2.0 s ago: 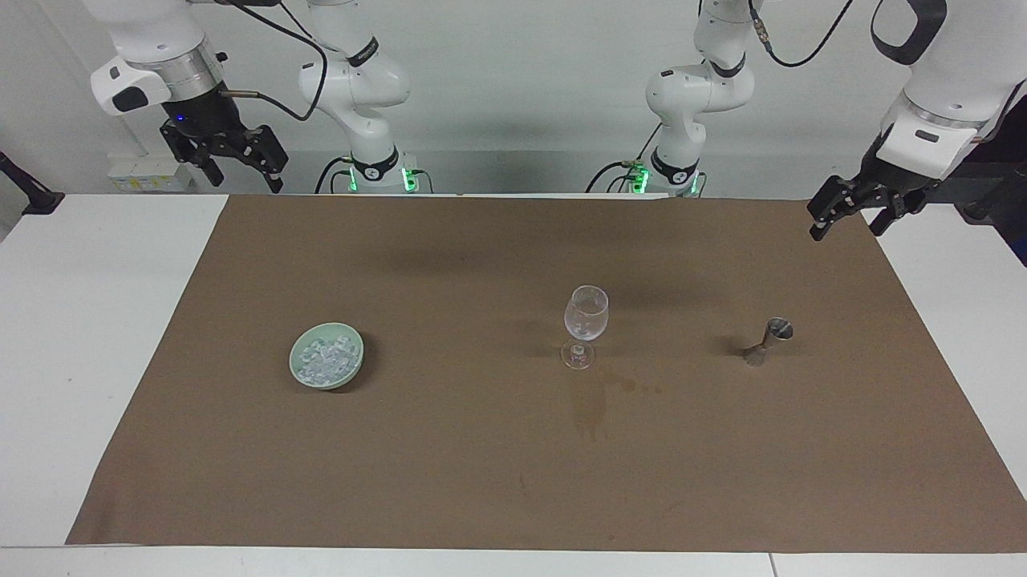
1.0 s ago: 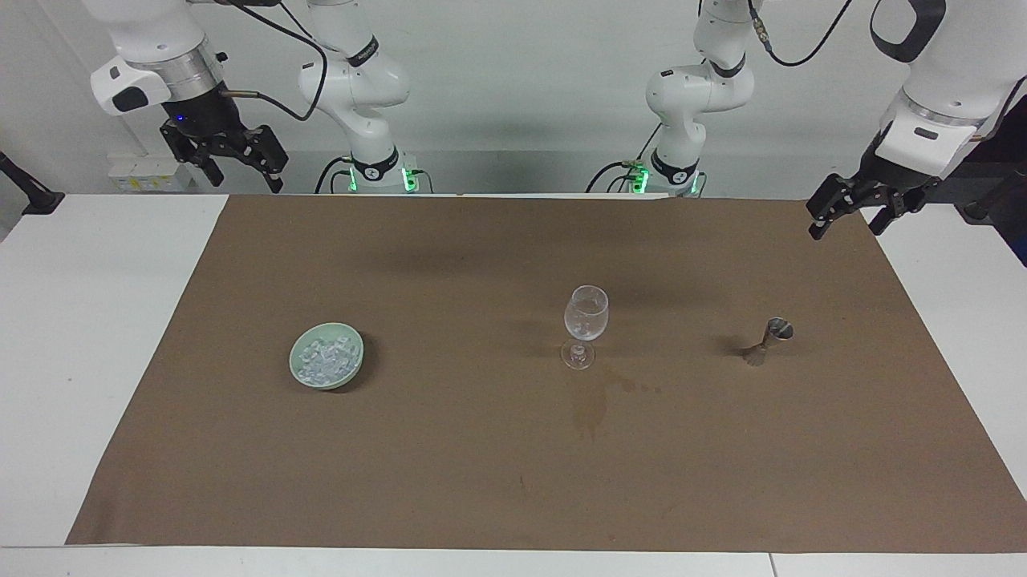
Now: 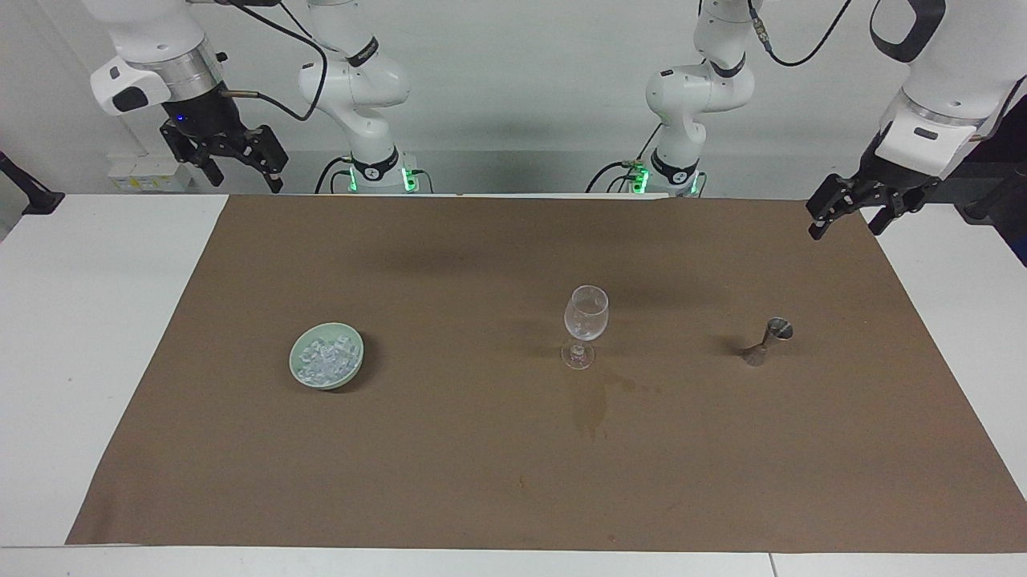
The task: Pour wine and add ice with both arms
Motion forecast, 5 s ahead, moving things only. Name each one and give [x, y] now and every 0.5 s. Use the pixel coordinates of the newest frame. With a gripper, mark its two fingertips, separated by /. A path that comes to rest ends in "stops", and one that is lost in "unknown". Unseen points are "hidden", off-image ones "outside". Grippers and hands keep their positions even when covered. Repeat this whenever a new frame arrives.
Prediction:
robot's left gripper: [817, 235]/[872, 230] [814, 229]/[870, 226] [817, 221]/[876, 225] [829, 222]/[884, 241] [833, 241]/[875, 279] [843, 266]/[871, 311] [821, 293]/[843, 336] [794, 308]/[810, 350] [779, 318]/[794, 357] [770, 322]/[784, 360] [760, 328]/[770, 357]

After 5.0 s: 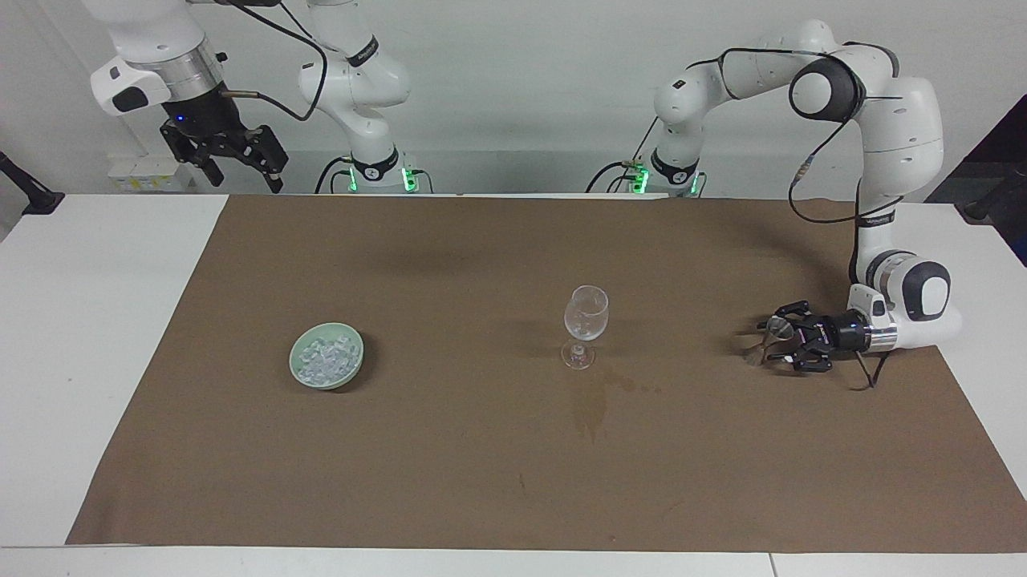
metal jigger: [767, 341] [767, 341] [767, 341] [767, 341] [767, 341] [765, 339] [763, 333] [745, 315] [696, 311] [668, 308] [656, 297]
robot's left gripper: [760, 328]/[770, 357] [754, 330]/[763, 355] [759, 333]/[766, 352] [760, 334]/[766, 351] [758, 334]/[765, 351] [758, 337]/[763, 348] [757, 331]/[761, 342] [736, 311]/[738, 322] [687, 310]/[688, 321] [657, 307]/[657, 317] [652, 296]/[653, 307]

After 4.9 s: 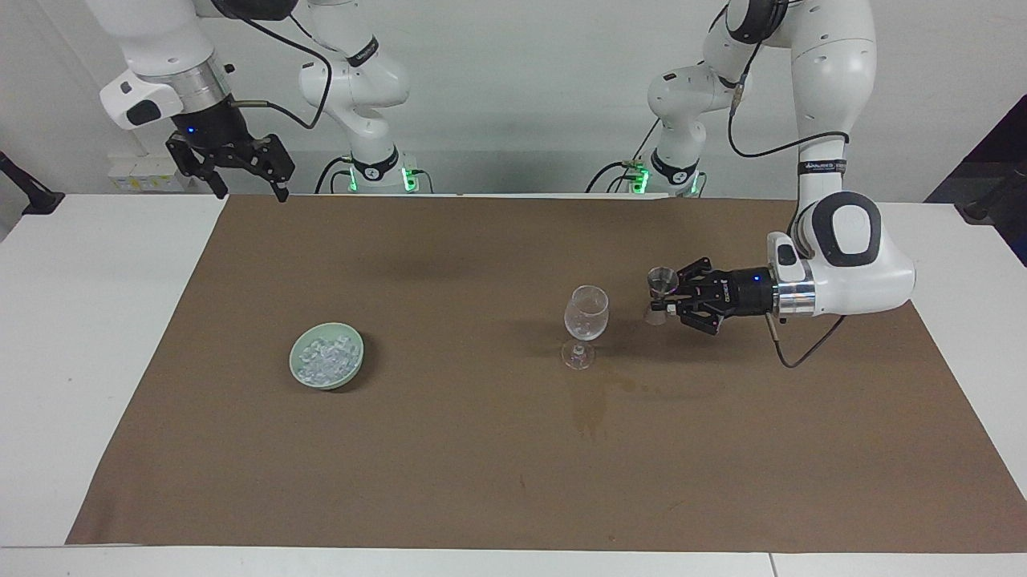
metal jigger: [658, 297] [647, 297] [634, 297] [640, 295] [644, 290] [633, 290] stops
robot's left gripper: [652, 295]/[653, 307] [639, 296]/[640, 308] [627, 297]/[629, 309] [634, 297]/[636, 308] [638, 292]/[640, 303] [628, 292]/[630, 303] [620, 291]/[622, 302] [619, 292]/[621, 303] [623, 294]/[625, 304] stops
robot's right gripper: [225, 194]/[282, 198] [235, 224]/[291, 225] [252, 262]/[306, 261] [249, 255]/[304, 253] [231, 213]/[287, 213] [228, 207]/[284, 209] stops

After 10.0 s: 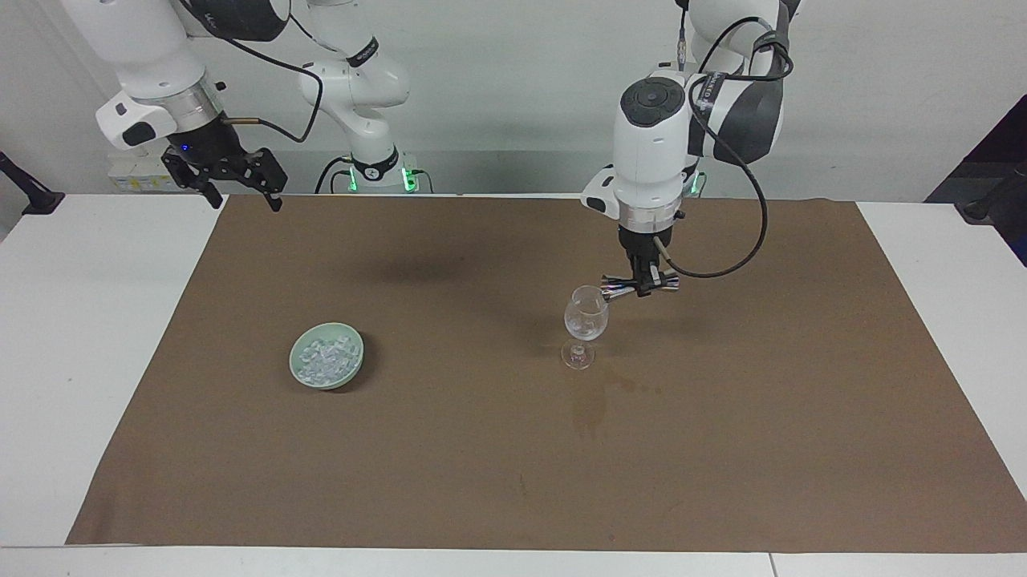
metal jigger: [639, 285] [640, 286] [704, 302] [778, 312] [792, 317] [790, 321] [784, 327] stops
robot's left gripper: [640, 285]/[644, 294] [641, 285]/[645, 294] [706, 298]/[711, 308] [778, 314]/[782, 325] [790, 317]/[793, 327] [781, 321]/[786, 330] [773, 326]/[777, 335] stops
robot's right gripper: [221, 205]/[276, 207] [218, 207]/[274, 210] [219, 207]/[275, 210] [240, 232]/[295, 232] [269, 298]/[322, 288] [281, 325]/[331, 313] [294, 340]/[342, 327] [306, 351]/[343, 340] [312, 354]/[344, 346] [317, 356]/[341, 351] [321, 356]/[336, 353]

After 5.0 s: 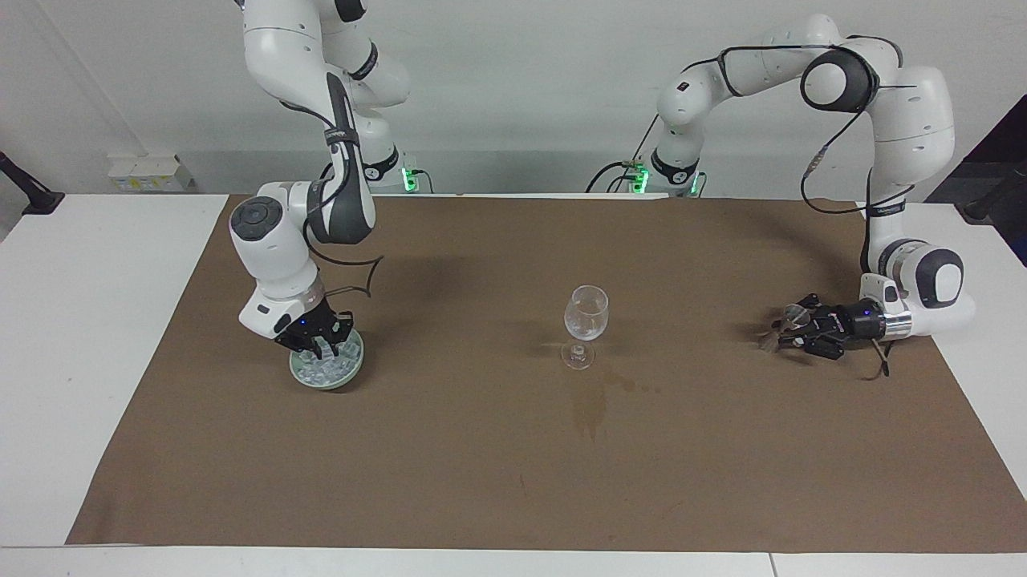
clear ice cube: [327, 353] [324, 351] [316, 335] [331, 325] [372, 293] [437, 259] [479, 249] [530, 253] [574, 271] [594, 285] [593, 295]
robot's left gripper: [775, 326]/[781, 340] [783, 320]/[795, 346] [821, 310]/[834, 335] [821, 278]/[834, 309] [762, 270]/[786, 299] [776, 255]/[822, 268] [787, 253]/[838, 253] [795, 234]/[848, 233] [805, 225]/[862, 225] [799, 224]/[857, 226] [790, 224]/[849, 227]
robot's right gripper: [321, 356]/[336, 353] [321, 354]/[332, 352] [312, 338]/[324, 336] [317, 331]/[329, 329] [364, 293]/[377, 291] [442, 260]/[455, 259] [471, 249]/[484, 247] [526, 256]/[539, 254] [566, 274]/[579, 272] [588, 288]/[601, 285] [589, 297]/[602, 295]

